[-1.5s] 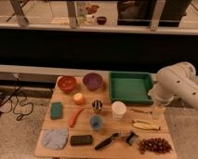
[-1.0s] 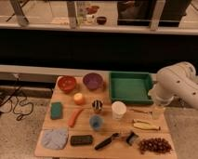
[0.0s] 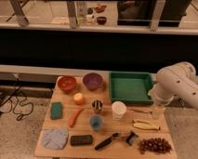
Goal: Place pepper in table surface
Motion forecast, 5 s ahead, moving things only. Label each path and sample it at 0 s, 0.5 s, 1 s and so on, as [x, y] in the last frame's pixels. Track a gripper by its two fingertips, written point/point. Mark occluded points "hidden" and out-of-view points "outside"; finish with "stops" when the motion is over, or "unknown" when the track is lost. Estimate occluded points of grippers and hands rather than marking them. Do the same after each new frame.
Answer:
robot's right gripper: [154, 116]/[148, 94] [154, 116]/[148, 94] [154, 116]/[148, 94] [154, 116]/[148, 94] [154, 117]/[148, 94] [149, 119]/[142, 97] [142, 124]/[134, 101] [141, 125]/[133, 102] [141, 126]/[132, 103] [126, 129]/[116, 107] [113, 129]/[103, 107]

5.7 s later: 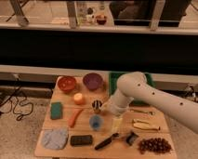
robot's right gripper: [112, 131]/[101, 109] [97, 131]/[85, 110] [90, 127]/[78, 107] [89, 127]/[78, 107] [86, 128]/[74, 109] [79, 127]/[67, 110] [77, 126]/[65, 109] [78, 125]/[66, 109] [78, 123]/[66, 108] [80, 124]/[68, 109] [80, 126]/[67, 112]

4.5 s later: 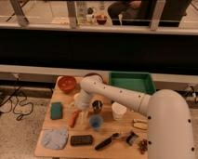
long orange-red pepper: [75, 118] [75, 118] [74, 118] [74, 118] [73, 118] [72, 118] [69, 117] [66, 115] [63, 115] [65, 115] [69, 114]
robot's right gripper: [80, 124]/[68, 109] [80, 126]/[67, 112] [78, 125]/[67, 112] [76, 123]/[68, 113] [75, 122]/[70, 116] [72, 119]/[71, 118] [69, 117]/[68, 116] [65, 115]/[64, 114] [62, 115]/[61, 114] [63, 115]/[62, 114] [68, 114]/[67, 113]

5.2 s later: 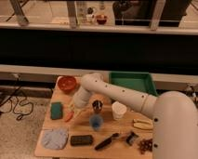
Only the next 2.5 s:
long orange-red pepper: [71, 114] [72, 116] [73, 118] [74, 118] [75, 119] [75, 119]
robot's right gripper: [70, 114]/[69, 113] [73, 116]/[72, 115] [73, 118]/[72, 116] [77, 122]/[68, 112] [79, 124]/[66, 110] [79, 124]/[66, 110]

